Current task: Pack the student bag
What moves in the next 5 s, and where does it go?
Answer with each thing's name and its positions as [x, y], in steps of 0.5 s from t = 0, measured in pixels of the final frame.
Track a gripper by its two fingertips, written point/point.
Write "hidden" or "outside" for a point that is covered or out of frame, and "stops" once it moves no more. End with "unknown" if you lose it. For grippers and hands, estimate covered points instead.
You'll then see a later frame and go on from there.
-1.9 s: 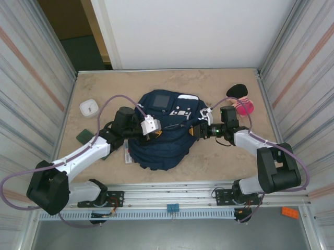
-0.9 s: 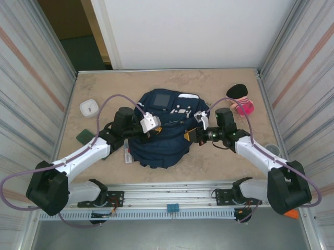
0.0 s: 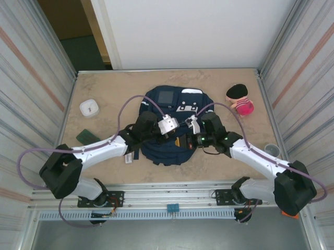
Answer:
robot's left gripper: [173, 126]/[173, 126] [177, 125]/[177, 125] [179, 127]/[179, 127] [178, 123]/[181, 131] [171, 137]/[179, 143] [177, 142]/[184, 146] [181, 143]/[186, 146] [183, 145]/[185, 146] [182, 150]/[188, 156] [173, 146]/[181, 150] [181, 151]/[190, 155]
robot's right gripper: [176, 143]/[176, 143] [175, 138]/[181, 139] [187, 126]/[194, 133] [190, 126]/[191, 127] stops

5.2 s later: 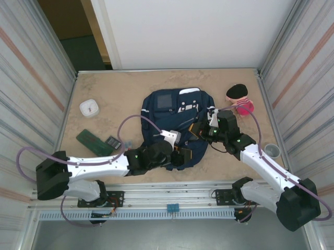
navy blue backpack: [177, 128] [177, 128] [180, 127] [183, 125] stops
robot's left gripper: [180, 148]/[190, 151] [184, 144]/[192, 145] [184, 143]/[184, 143] [174, 143]/[175, 143] [176, 141]/[177, 141] [169, 136]/[170, 136] [170, 137]/[170, 137] [164, 132]/[165, 132] [158, 126]/[159, 126] [153, 121]/[157, 121] [144, 122]/[152, 121]
robot's right gripper: [189, 128]/[190, 129] [189, 128]/[189, 129] [191, 127]/[192, 127] [191, 119]/[195, 124] [186, 127]/[186, 128] [194, 118]/[195, 120] [180, 122]/[183, 125] [186, 118]/[187, 118] [187, 115]/[188, 116] [189, 115]/[189, 115] [189, 112]/[190, 113]

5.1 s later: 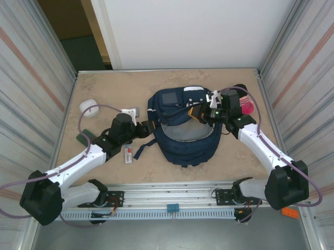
clear plastic case with red label: [128, 152] [128, 152] [128, 152] [131, 148] [137, 139] [160, 133] [173, 134] [197, 123] [212, 124] [213, 134] [200, 137]
robot's left gripper: [143, 123]/[152, 122] [134, 138]/[145, 134] [123, 149]/[135, 145] [122, 152]/[131, 149] [132, 138]/[139, 136] [158, 127]/[162, 133] [170, 133]/[172, 141] [173, 125]/[177, 139] [183, 124]/[187, 135] [182, 115]/[183, 115] [185, 115]/[185, 115]
robot's right gripper: [189, 112]/[190, 112] [189, 116]/[190, 116] [188, 117]/[190, 118] [187, 118]/[189, 119] [188, 126]/[194, 130] [188, 133]/[195, 136] [175, 131]/[181, 133] [194, 121]/[196, 122] [225, 119]/[226, 121] [224, 133]/[225, 135] [200, 128]/[201, 130]

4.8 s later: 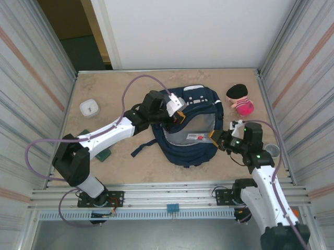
green pencil case: [94, 145] [94, 145] [94, 145] [94, 145] [94, 145] [94, 145] [101, 147] [103, 147] [103, 147] [107, 146] [126, 132]
robot's left gripper: [184, 115]/[184, 115] [185, 114]/[186, 114] [181, 109]/[182, 110] [176, 112]/[179, 114] [123, 117]/[139, 114] [96, 142]/[110, 132] [108, 145]/[121, 135] [98, 152]/[113, 139] [100, 155]/[114, 144] [104, 159]/[114, 150] [123, 143]/[135, 138]
robot's right gripper: [209, 135]/[210, 136] [190, 122]/[191, 124] [183, 115]/[187, 123] [205, 121]/[211, 129] [208, 124]/[217, 129] [192, 127]/[202, 129] [189, 126]/[199, 128] [186, 126]/[196, 128] [185, 125]/[195, 126] [184, 124]/[195, 126] [184, 122]/[193, 124]

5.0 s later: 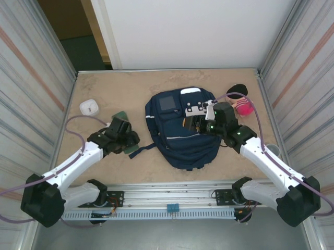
green pencil case: [126, 132] [149, 126] [164, 126] [184, 116] [236, 115] [234, 118] [233, 120] [233, 122] [227, 129] [199, 132] [190, 130]
robot's left gripper: [123, 143]/[134, 138] [148, 132]/[159, 135] [157, 134]/[167, 138] [160, 125]/[172, 132] [183, 125]/[190, 142] [188, 126]/[193, 144] [188, 132]/[191, 150] [186, 136]/[186, 137] [181, 111]/[182, 112] [185, 112]/[186, 112] [186, 112]/[186, 113]
robot's right gripper: [184, 122]/[193, 124] [173, 124]/[180, 125] [162, 123]/[168, 124] [183, 113]/[187, 115] [236, 112]/[238, 115] [235, 116]/[237, 119] [235, 117]/[236, 120] [235, 119]/[237, 122] [228, 126]/[230, 129] [199, 127]/[200, 131] [191, 124]/[192, 128]

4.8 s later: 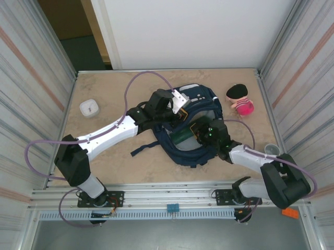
robot's left gripper: [185, 112]/[186, 112] [186, 111]/[187, 112] [182, 108]/[183, 109] [184, 118]/[185, 118] [170, 118]/[180, 127] [145, 123]/[157, 124] [146, 125]/[158, 125] [147, 125]/[158, 125] [147, 124]/[158, 124] [147, 122]/[158, 124] [152, 124]/[162, 131]
robot's right gripper: [192, 127]/[193, 130] [188, 114]/[190, 119] [192, 120]/[195, 129] [212, 122]/[218, 129] [204, 133]/[214, 135] [184, 148]/[194, 138] [183, 137]/[187, 130] [183, 142]/[187, 130] [184, 140]/[184, 134] [183, 136]/[183, 136] [183, 133]/[183, 133]

